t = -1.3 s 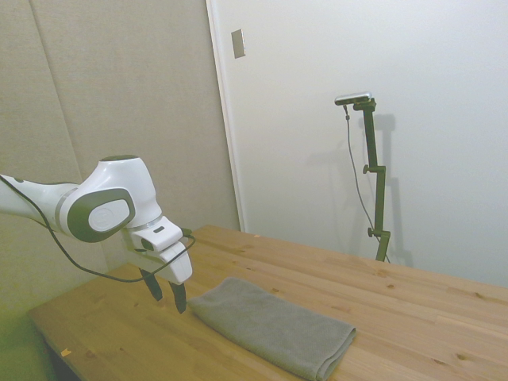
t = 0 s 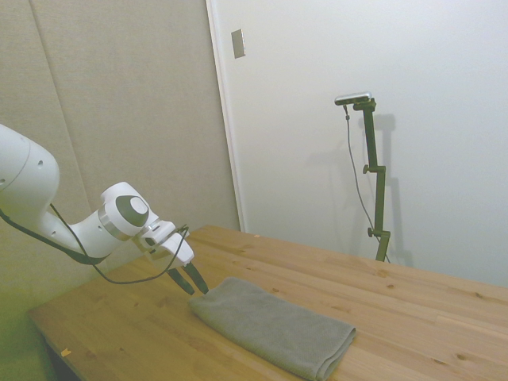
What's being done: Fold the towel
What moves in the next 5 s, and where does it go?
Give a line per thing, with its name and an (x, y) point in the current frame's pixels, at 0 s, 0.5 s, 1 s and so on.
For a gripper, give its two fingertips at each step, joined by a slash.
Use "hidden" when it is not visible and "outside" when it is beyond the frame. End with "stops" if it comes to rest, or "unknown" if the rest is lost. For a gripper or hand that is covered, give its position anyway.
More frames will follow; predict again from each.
gray towel: (274, 326) (274, 326) (274, 326) (275, 326) (277, 325) (278, 325) (282, 327) (289, 331) (295, 335) (302, 340) (308, 341)
gripper: (205, 289)/(192, 290) (211, 297)/(199, 298) (223, 302)/(212, 303) (223, 304)/(213, 306) (220, 305)/(216, 306) (223, 299)/(223, 299) (237, 283)/(236, 282) (258, 289)/(258, 289) (275, 308)/(275, 308) (289, 321)/(289, 321) (307, 335)/(306, 335)

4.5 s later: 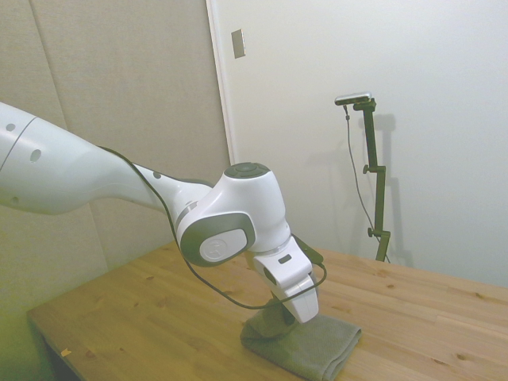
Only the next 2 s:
gray towel: (302, 340) (308, 341) (311, 341) stops
gripper: (289, 321)/(289, 321) (307, 335)/(306, 335) (310, 338)/(307, 334) (293, 306)/(281, 294) (243, 286)/(224, 270)

